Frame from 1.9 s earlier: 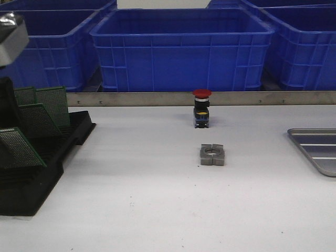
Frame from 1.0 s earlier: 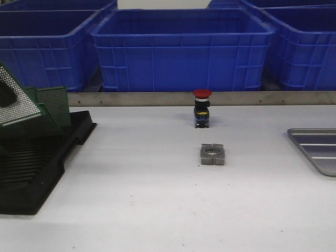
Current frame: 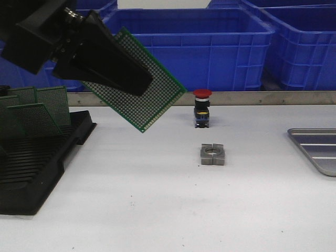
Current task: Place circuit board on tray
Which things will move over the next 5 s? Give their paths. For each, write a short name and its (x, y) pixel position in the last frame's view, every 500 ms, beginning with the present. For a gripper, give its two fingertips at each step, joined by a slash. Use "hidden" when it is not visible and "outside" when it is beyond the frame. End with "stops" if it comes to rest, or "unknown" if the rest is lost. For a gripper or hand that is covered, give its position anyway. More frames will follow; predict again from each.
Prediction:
green perforated circuit board: (133, 80) (133, 80) (133, 80) (135, 77) (135, 77) (136, 81) (159, 88) (222, 91) (297, 105) (327, 134) (327, 148)
robot's left gripper: (166, 92)/(166, 93) (166, 92)/(166, 92) (166, 92)/(166, 92) (168, 89)/(168, 89) (168, 88)/(168, 89) (169, 91)/(170, 91) (167, 85)/(172, 98) (157, 78)/(164, 91) (157, 78)/(164, 91) (150, 67)/(157, 79) (31, 63)/(28, 82)
robot's right gripper: outside outside outside (242, 102)/(250, 86) (144, 99)/(151, 90) (149, 109)/(149, 109) (150, 111)/(150, 111) (242, 116)/(242, 116) outside (333, 135)/outside (333, 136)/outside

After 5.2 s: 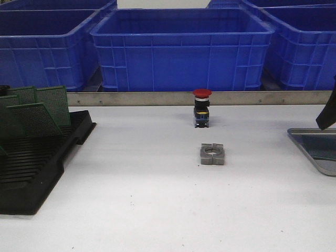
green perforated circuit board: hidden hidden hidden hidden (67, 86) (106, 52) (106, 53) (106, 54) (181, 67) (275, 81) (332, 107)
robot's left gripper: outside outside outside outside (89, 70)/(89, 71) (110, 49)/(110, 49) (110, 49)/(110, 49) (112, 47)/(108, 50) (112, 43)/(110, 50) stops
robot's right gripper: (332, 137)/outside (331, 137)/outside (331, 137)/outside (329, 131)/outside (287, 67)/(307, 73) (169, 84)/(175, 63) (89, 74)/(106, 67) (94, 67)/(94, 67) (118, 104)/(118, 105) (265, 83)/(266, 83) outside

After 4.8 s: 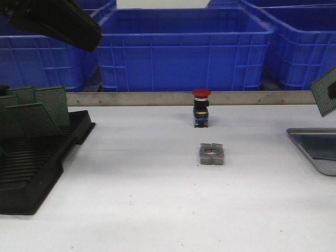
green perforated circuit board: (332, 90) (332, 133) (332, 150) stops
robot's left gripper: (112, 43)/(111, 50) (112, 43)/(111, 50) (68, 42)/(68, 42) outside outside outside outside outside outside outside outside

